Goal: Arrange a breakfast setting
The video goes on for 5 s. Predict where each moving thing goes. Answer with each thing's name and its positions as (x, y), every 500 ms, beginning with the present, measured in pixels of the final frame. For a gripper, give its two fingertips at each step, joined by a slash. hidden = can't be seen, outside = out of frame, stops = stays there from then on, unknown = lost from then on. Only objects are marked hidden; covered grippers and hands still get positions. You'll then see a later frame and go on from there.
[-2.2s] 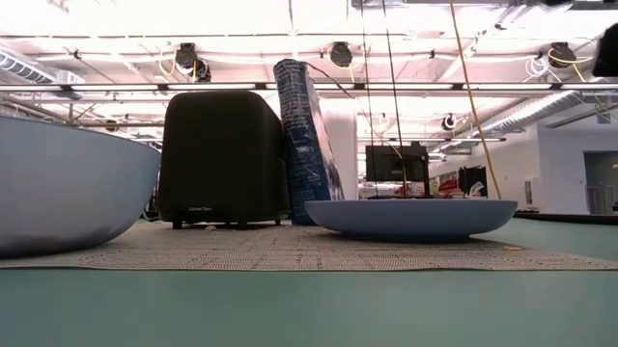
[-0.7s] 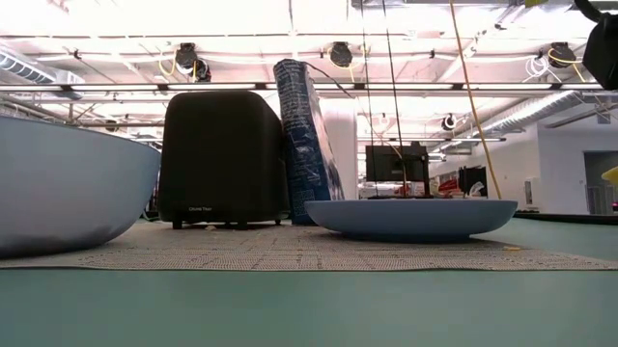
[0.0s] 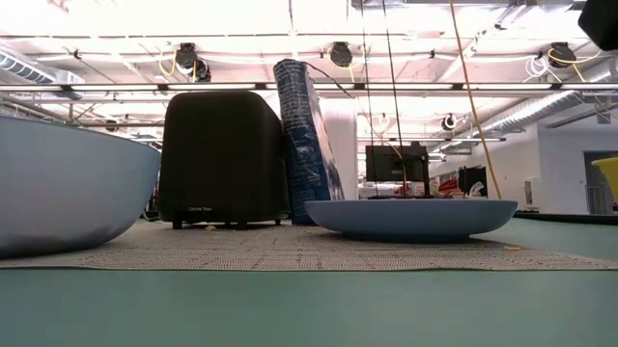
brown pastry: hidden hidden hidden hidden hidden (488, 66) (465, 58) (428, 46) (405, 36) (406, 31) (409, 32)
yellow container: (610, 179) (605, 182) (605, 181) (609, 177) (611, 170) (613, 163) stops
robot's left gripper: outside outside outside outside outside outside outside outside (370, 5)/outside (380, 16)/(388, 1) (398, 34)/(406, 24)
robot's right gripper: outside outside outside outside outside (558, 6)/(584, 75) (438, 51)/(468, 94) (404, 24)/(428, 63) (391, 18)/(417, 54) (390, 9)/(416, 42) (397, 10)/(425, 45)

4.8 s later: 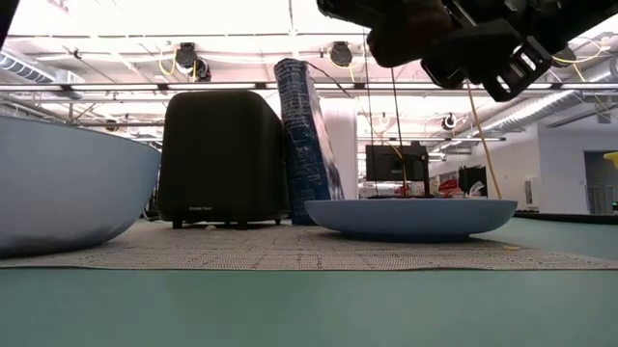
brown pastry: (409, 31) (409, 33) (408, 35) (408, 37) (391, 17) (360, 1) (341, 0) stops
robot's left gripper: (394, 32)/(404, 20) (398, 34)/(406, 24) (398, 34)/(406, 25) (398, 35)/(405, 27) (388, 17)/(396, 4) outside outside outside (333, 5)/outside stops
robot's right gripper: (395, 8)/(423, 43) (396, 8)/(425, 46) outside/(424, 53) outside/(422, 56) outside/(412, 49) outside/(398, 37) outside/(372, 47) outside/(375, 30) outside/(363, 28) outside/(345, 33) outside/(348, 25)

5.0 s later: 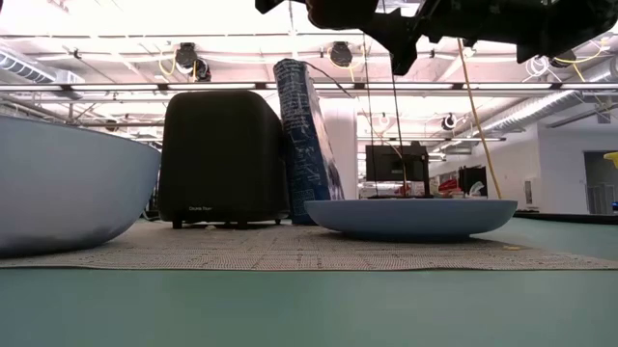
brown pastry: (342, 4) (342, 5) (342, 10) (367, 31) (396, 52) (408, 84) (404, 137) (416, 182) (415, 183) (409, 187) (403, 190)
robot's left gripper: (332, 5)/outside (333, 6)/outside (331, 13)/outside outside outside (196, 54)/(190, 20) (204, 56)/(199, 20) (205, 54)/(200, 18) (205, 54)/(200, 18) (207, 51)/(203, 13) (209, 49)/(205, 10)
robot's right gripper: outside/(348, 25) outside/(348, 25) outside/(348, 28) (372, 5)/(363, 36) (410, 36)/(406, 60) (414, 62)/(418, 79) (401, 121)/(414, 136) (408, 169)/(423, 181) (411, 174)/(424, 185) (397, 184)/(408, 193) (395, 195)/(407, 203)

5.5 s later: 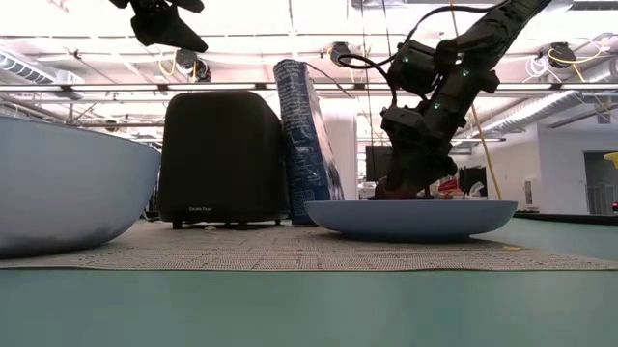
robot's left gripper: (209, 49)/(205, 10) (209, 49)/(205, 10) (209, 49)/(205, 10) (209, 49)/(205, 10) (208, 48)/outside outside outside stops
robot's right gripper: (391, 193)/(405, 203) (390, 193)/(408, 206) (389, 192)/(408, 206) (385, 164)/(402, 183) (388, 97)/(397, 129) (393, 101)/(401, 133) (397, 109)/(405, 140) stops

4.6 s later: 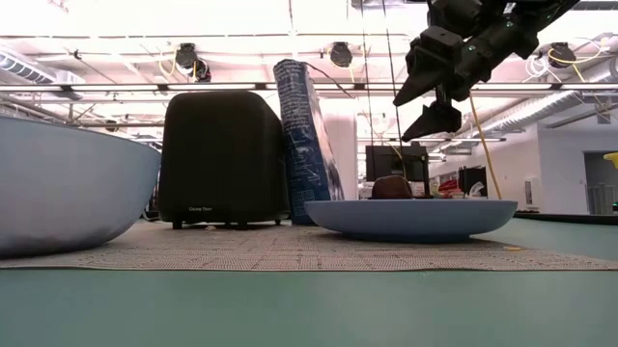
dark metal spoon: hidden hidden hidden hidden hidden hidden hidden hidden hidden (117, 36) (209, 102)

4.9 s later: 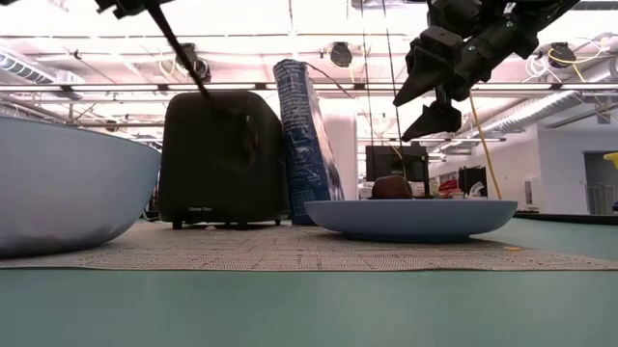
dark metal spoon: (209, 95) (210, 127) (214, 146) (217, 164) (217, 164) (230, 166) (206, 245) stops
robot's left gripper: outside (151, 36)/(175, 24) (151, 70)/(174, 59) (163, 104)/(189, 91) (163, 103)/(193, 88) (172, 97)/(201, 80) (165, 108)/(215, 72) (181, 72)/(222, 28) (246, 9)/outside outside outside

